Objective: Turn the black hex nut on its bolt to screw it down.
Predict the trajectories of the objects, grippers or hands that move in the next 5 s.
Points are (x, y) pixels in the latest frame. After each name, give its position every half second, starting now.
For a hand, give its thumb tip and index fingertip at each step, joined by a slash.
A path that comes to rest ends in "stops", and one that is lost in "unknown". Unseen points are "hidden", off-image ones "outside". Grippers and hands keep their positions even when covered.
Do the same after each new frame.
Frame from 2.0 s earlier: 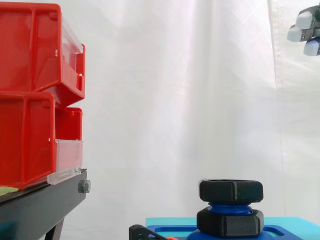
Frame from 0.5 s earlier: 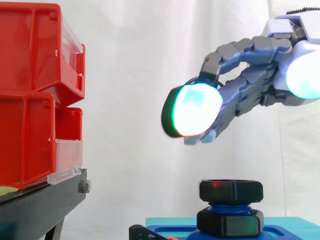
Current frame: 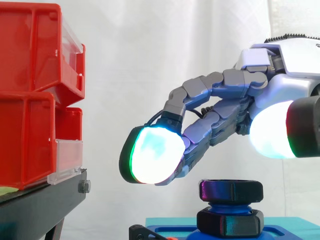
robot hand with glowing fingertips: (265, 135)/(156, 170) (257, 176)/(153, 201) (256, 184)/(175, 206) (259, 193)/(197, 208) (257, 185)/(194, 198) (260, 169)/(202, 192) (263, 154)/(210, 185) (249, 101)/(181, 141) (255, 136)/(171, 190) (267, 142)/(192, 199) (273, 145)/(207, 203)

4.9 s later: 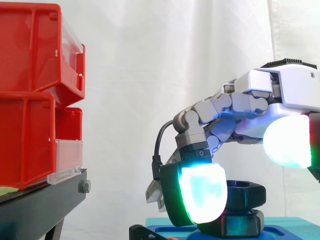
robot hand with glowing fingertips: (276, 146)/(209, 206) (262, 143)/(198, 193) (257, 141)/(201, 184) (255, 128)/(203, 168) (251, 115)/(188, 161) (249, 129)/(175, 182) (249, 138)/(170, 194) (251, 139)/(180, 192) (253, 141)/(191, 190) (258, 141)/(202, 181) (259, 127)/(200, 164)

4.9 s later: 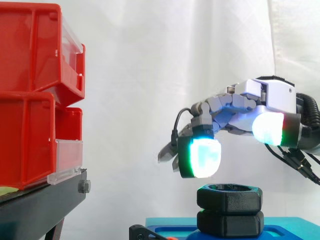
robot hand with glowing fingertips: (262, 131)/(207, 167) (250, 109)/(171, 151) (260, 134)/(173, 186) (266, 150)/(185, 205) (265, 158)/(191, 204) (265, 160)/(194, 199) (268, 160)/(200, 195) (272, 157)/(205, 193) (266, 151)/(181, 186) (266, 159)/(175, 194) (270, 177)/(191, 213)

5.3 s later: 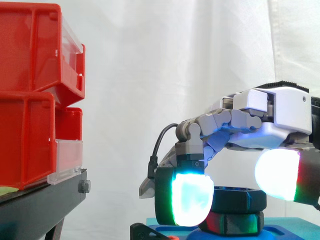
robot hand with glowing fingertips: (267, 179)/(197, 211) (262, 173)/(192, 199) (260, 165)/(193, 190) (252, 152)/(179, 165) (255, 159)/(167, 161) (269, 180)/(166, 179) (275, 193)/(170, 190) (271, 205)/(180, 196) (274, 216)/(182, 198) (274, 216)/(184, 197) (273, 213)/(182, 197)

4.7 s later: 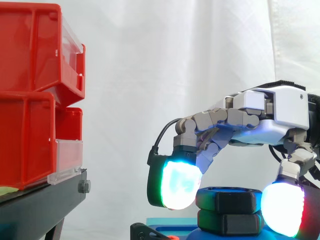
robot hand with glowing fingertips: (274, 216)/(185, 197) (272, 211)/(180, 196) (273, 205)/(178, 198) (280, 200)/(181, 209) (286, 201)/(185, 218) (282, 223)/(190, 220) (270, 216)/(184, 212) (271, 165)/(159, 175) (285, 110)/(176, 122) (319, 164)/(263, 164) (319, 135)/(319, 140)

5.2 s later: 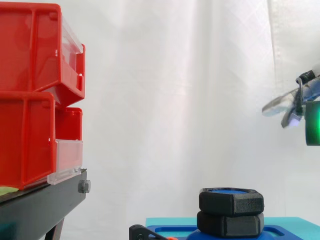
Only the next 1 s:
robot hand with glowing fingertips: (319, 125)/(319, 133) (319, 70)/(286, 86) (319, 45)/(283, 61)

